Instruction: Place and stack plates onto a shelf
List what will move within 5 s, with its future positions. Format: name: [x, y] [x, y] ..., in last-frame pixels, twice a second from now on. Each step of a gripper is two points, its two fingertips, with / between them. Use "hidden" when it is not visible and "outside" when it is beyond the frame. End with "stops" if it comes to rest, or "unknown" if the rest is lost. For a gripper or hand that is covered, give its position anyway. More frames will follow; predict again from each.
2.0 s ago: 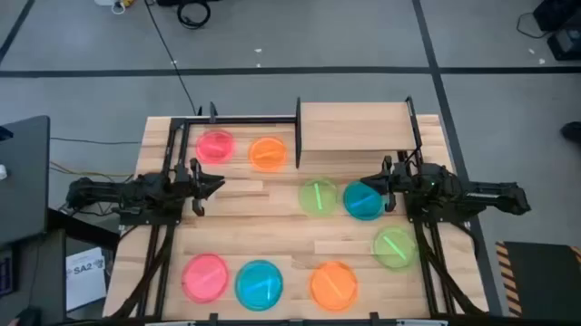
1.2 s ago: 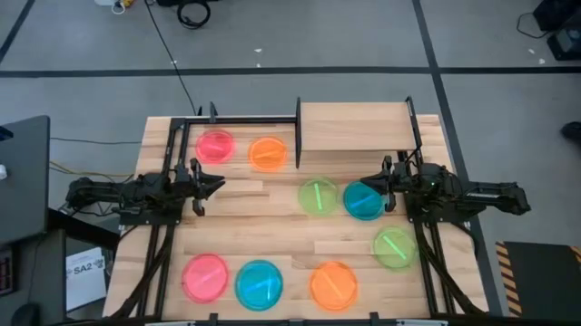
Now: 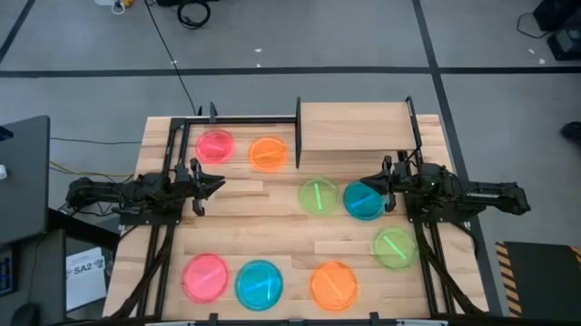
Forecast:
robot's left gripper: [225, 178]/[226, 182] [225, 178]/[226, 182] [218, 169]/[218, 172] [212, 149]/[213, 152] [224, 121]/[227, 124] [240, 124]/[243, 125] [244, 141]/[247, 142] [244, 144]/[249, 146] [246, 147]/[251, 149] stops

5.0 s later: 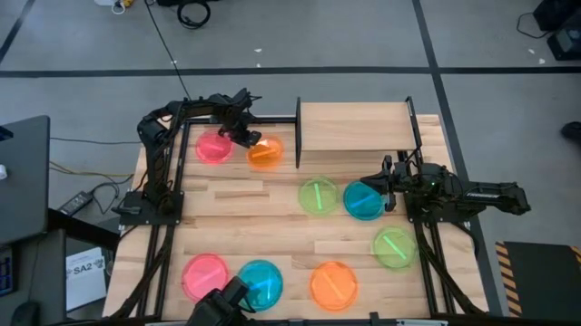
orange plastic plate: [265, 152] [263, 152] [261, 151] [255, 138] [254, 134] [261, 147] [266, 155] [270, 162] stops
robot's left gripper: [249, 150]/[251, 150] [250, 150]/[250, 150] [244, 142]/[244, 142] [235, 129]/[235, 129] [233, 126]/[233, 126] [242, 137]/[242, 137] [250, 148]/[250, 148] stops
robot's right gripper: [360, 179]/[360, 179] [360, 179]/[360, 179] [360, 179]/[360, 179] [360, 179]/[360, 179] [363, 174]/[363, 173] [372, 161]/[371, 156] [352, 149]/[352, 145] [306, 141]/[308, 137] [287, 148]/[290, 144] [287, 153]/[290, 149] [288, 152]/[289, 151]

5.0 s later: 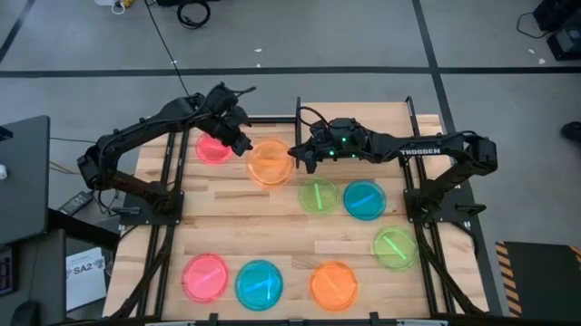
orange plastic plate: [271, 163] [271, 162] [271, 162] [271, 163] [282, 157] [307, 143] [341, 129] [370, 124] [380, 123] stops
robot's left gripper: [252, 149]/[252, 149] [252, 149]/[253, 149] [253, 150]/[254, 152] [252, 146]/[254, 148] [247, 144]/[249, 147] [238, 148]/[240, 151] stops
robot's right gripper: [288, 152]/[289, 151] [289, 151]/[289, 150] [289, 150]/[289, 150] [289, 149]/[289, 149] [292, 146]/[292, 146] [318, 132]/[318, 132] [368, 115]/[368, 115] [396, 117]/[396, 117] [408, 117]/[408, 117] stops

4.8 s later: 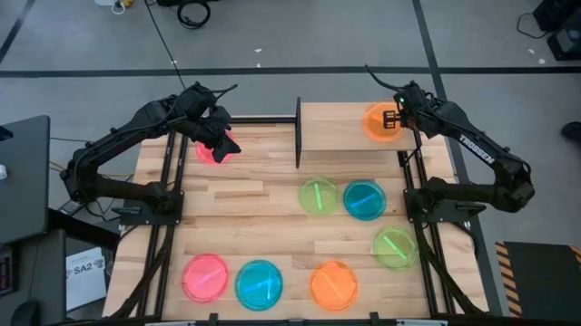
robot's left gripper: [239, 149]/[241, 152] [239, 149]/[241, 152] [239, 149]/[241, 152] [239, 149]/[241, 152] [232, 139]/[235, 142] [225, 140]/[227, 143] [221, 158]/[223, 162] [216, 159]/[219, 162] [222, 154]/[224, 158] stops
robot's right gripper: [407, 117]/[408, 117] [410, 116]/[412, 116] [410, 116]/[411, 116] [407, 117]/[411, 116] [404, 122]/[408, 122] [389, 133]/[393, 133] [373, 145]/[377, 144] [357, 144]/[359, 143] [351, 146]/[353, 145] stops

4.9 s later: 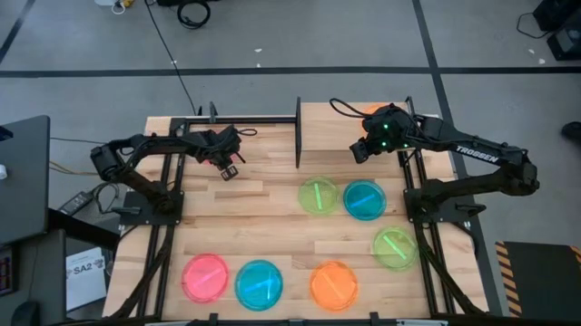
pink plastic plate: [215, 147] [215, 146] [215, 146] [215, 143] [223, 130] [244, 108] [266, 109] [281, 128] [282, 137] stops
robot's left gripper: [225, 158]/[227, 162] [225, 158]/[227, 161] [226, 158]/[226, 158] [225, 156]/[225, 157] [230, 143]/[230, 143] [250, 119]/[250, 119] [264, 130]/[264, 130] [273, 150]/[273, 150] [275, 159]/[275, 159] stops
robot's right gripper: [350, 148]/[352, 147] [350, 148]/[353, 147] [350, 148]/[353, 147] [350, 148]/[353, 147] [350, 148]/[353, 147] [350, 148]/[353, 147] [342, 139]/[344, 137] [326, 125]/[328, 124] [303, 126]/[304, 127] [302, 130]/[302, 130] [305, 140]/[306, 140]

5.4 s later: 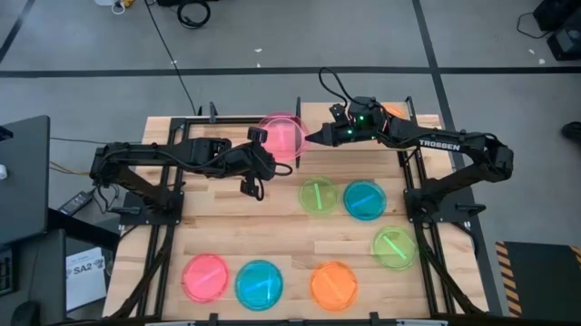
pink plastic plate: [283, 137] [283, 136] [294, 127] [305, 119] [317, 114] [330, 120] [330, 120] [330, 120] [330, 125] stops
robot's right gripper: [305, 139]/[305, 139] [305, 138]/[305, 138] [309, 129]/[309, 129] [317, 119]/[317, 119] [342, 115]/[342, 115] [351, 123]/[351, 123] [351, 122]/[351, 122] [351, 122]/[352, 122] [350, 122]/[352, 122] [352, 120]/[354, 120] [349, 123]/[351, 123]

